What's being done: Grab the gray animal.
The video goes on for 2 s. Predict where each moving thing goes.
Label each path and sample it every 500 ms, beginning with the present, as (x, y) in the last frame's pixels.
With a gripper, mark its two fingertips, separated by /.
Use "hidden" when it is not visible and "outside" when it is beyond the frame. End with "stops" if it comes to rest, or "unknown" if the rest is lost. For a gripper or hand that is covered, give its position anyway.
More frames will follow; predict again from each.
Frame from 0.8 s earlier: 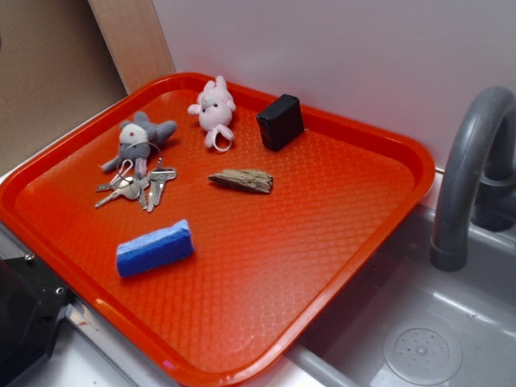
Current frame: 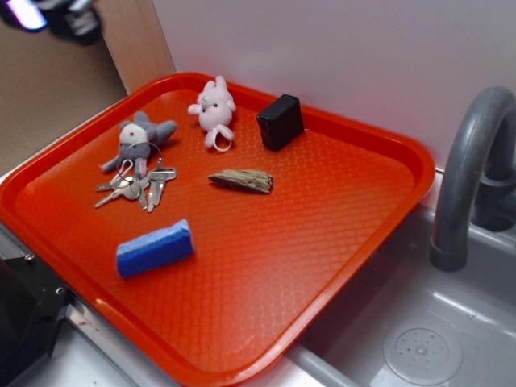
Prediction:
black robot gripper: (23, 27)/(82, 42) (79, 64)/(140, 82) (106, 114)/(166, 137) (113, 134)/(166, 155) (120, 141)/(160, 158)

